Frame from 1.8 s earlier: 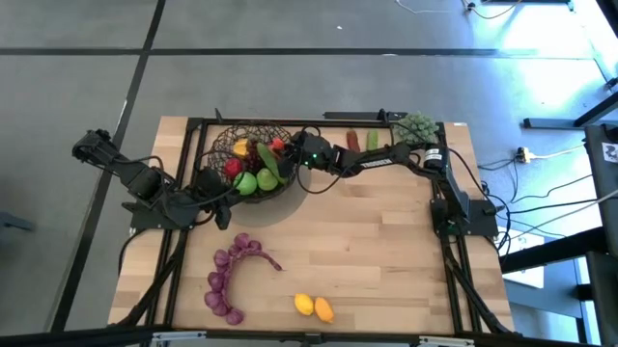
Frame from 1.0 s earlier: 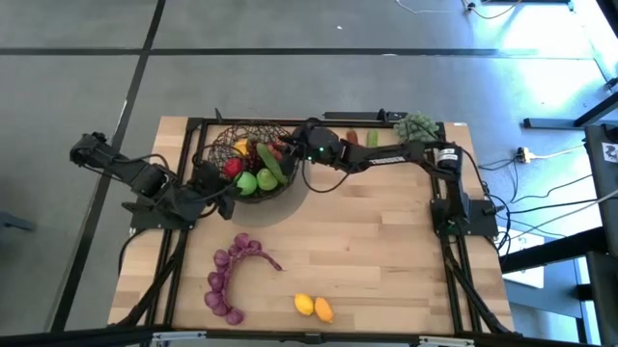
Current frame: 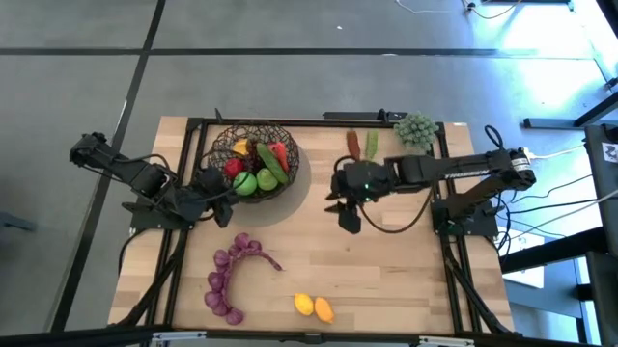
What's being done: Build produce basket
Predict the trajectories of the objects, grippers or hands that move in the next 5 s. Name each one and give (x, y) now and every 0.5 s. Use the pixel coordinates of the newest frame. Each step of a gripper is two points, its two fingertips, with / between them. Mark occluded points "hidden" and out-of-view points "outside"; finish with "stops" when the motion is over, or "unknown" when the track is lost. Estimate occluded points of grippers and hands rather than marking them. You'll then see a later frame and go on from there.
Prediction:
purple onion string: (233, 276) (233, 276) (233, 276) (233, 276) (233, 276) (233, 276) (238, 276) (244, 276) (246, 268) (245, 253) (244, 238)
robot's left gripper: (238, 194)/(242, 200) (238, 200)/(241, 205) (236, 216)/(238, 222) (230, 251)/(231, 259) (233, 257)/(235, 264) (239, 256)/(241, 264) (247, 255)/(248, 263) (250, 254)/(250, 255) (253, 263)/(253, 263) (247, 255)/(247, 255) (247, 236)/(247, 236)
robot's right gripper: (325, 209)/(326, 199) (330, 198)/(336, 192) (330, 181)/(335, 175) (330, 189)/(334, 182) stops

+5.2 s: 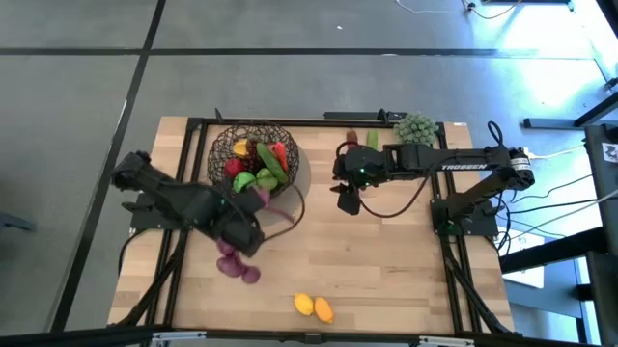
purple onion string: (243, 231) (240, 190) (237, 156) (240, 152) (239, 157) stops
robot's left gripper: (251, 212)/(251, 212) (251, 153)/(251, 153) (237, 127)/(237, 127) (244, 127)/(244, 127) (245, 137)/(245, 137) (242, 136)/(243, 138) (238, 131)/(240, 136) (244, 125)/(247, 130) (258, 145)/(261, 150) (262, 156)/(265, 161) (264, 155)/(267, 160)
robot's right gripper: (331, 190)/(333, 180) (332, 181)/(334, 171) (325, 175)/(327, 164) (323, 171)/(324, 160) (322, 170)/(324, 160) (322, 169)/(324, 158) (322, 166)/(325, 156) (339, 155)/(344, 146) (360, 158)/(365, 151) (353, 144)/(361, 140) (350, 140)/(357, 137)

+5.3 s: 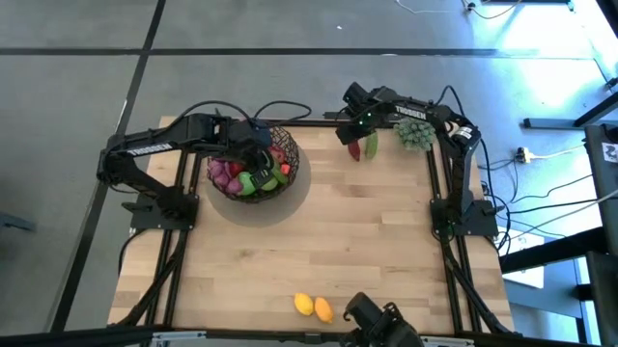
dark red chili pepper: (353, 145) (353, 145) (353, 145) (353, 145) (354, 145) (352, 141) (333, 128) (299, 115) (291, 125) (282, 135) (283, 142)
robot's left gripper: (264, 155)/(267, 160) (264, 155)/(267, 161) (264, 156)/(267, 162) (266, 163)/(269, 169) (266, 164)/(269, 169) (266, 164)/(269, 169) (263, 156)/(266, 162) (254, 151)/(258, 156) (240, 144)/(244, 149) stops
robot's right gripper: (351, 141)/(358, 138) (353, 140)/(358, 138) (351, 141)/(361, 138) (348, 148)/(359, 145) (350, 152)/(358, 150) (351, 144)/(356, 143) (336, 134)/(340, 131) (299, 123)/(303, 119) (279, 122)/(283, 118) (273, 138)/(277, 135) (281, 148)/(285, 145)

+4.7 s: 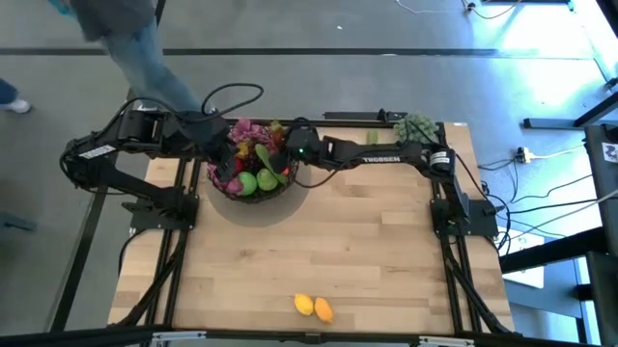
dark red chili pepper: (279, 139) (284, 145) (285, 147) stops
robot's left gripper: (237, 144)/(240, 149) (237, 144)/(240, 149) (238, 144)/(241, 149) (238, 144)/(241, 149) (238, 144)/(241, 149) (238, 148)/(241, 153) (248, 151)/(251, 157) (256, 151)/(259, 156) (255, 144)/(258, 149) stops
robot's right gripper: (276, 144)/(280, 140) (283, 152)/(287, 149) (282, 156)/(288, 152) (278, 156)/(286, 150) (285, 139)/(294, 132) (327, 142)/(338, 137) (350, 136)/(362, 136) (365, 135)/(374, 135) (369, 141)/(378, 140) (370, 142)/(379, 142) (362, 140)/(371, 141)

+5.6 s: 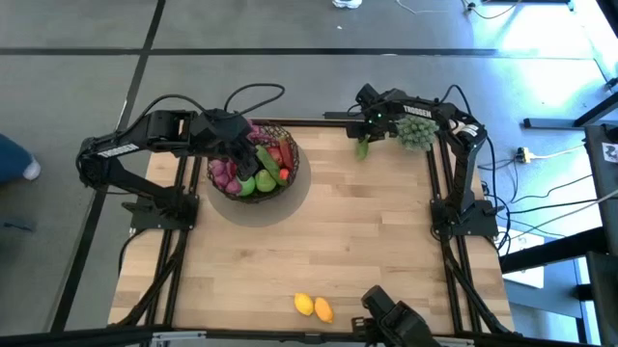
light green gourd: (364, 144) (357, 141) (351, 139) (335, 133) (296, 132) (272, 146) (258, 159) (251, 164) stops
robot's left gripper: (255, 144)/(258, 149) (255, 144)/(258, 149) (255, 145)/(258, 149) (249, 146)/(252, 151) (245, 142)/(249, 147) (245, 142)/(249, 147) (245, 142)/(249, 147) (245, 142)/(249, 147) (245, 143)/(250, 147) (245, 143)/(249, 148) (241, 149)/(245, 153)
robot's right gripper: (360, 144)/(368, 144) (363, 144)/(365, 144) (357, 141)/(358, 141) (337, 129)/(338, 129) (297, 122)/(298, 121) (274, 147)/(275, 147) (250, 152)/(250, 151) (246, 157)/(246, 156) (248, 158)/(249, 154) stops

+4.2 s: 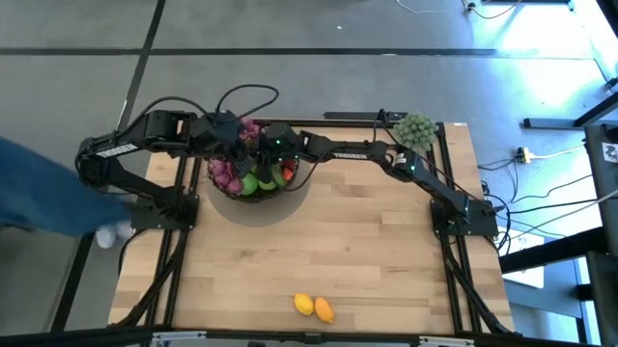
robot's left gripper: (245, 143)/(250, 147) (242, 145)/(247, 149) (237, 153)/(240, 157) (238, 180)/(240, 186) (262, 235)/(263, 242) (283, 284)/(281, 291) (286, 297)/(283, 304) (280, 299)/(277, 306) stops
robot's right gripper: (248, 159)/(250, 154) (246, 157)/(247, 150) (261, 169)/(261, 160) (298, 188)/(298, 178) (348, 234)/(348, 223) (359, 251)/(356, 239) (356, 246)/(356, 235) (353, 282)/(353, 272) (352, 280)/(353, 271) (348, 282)/(349, 273) (344, 284)/(345, 274)

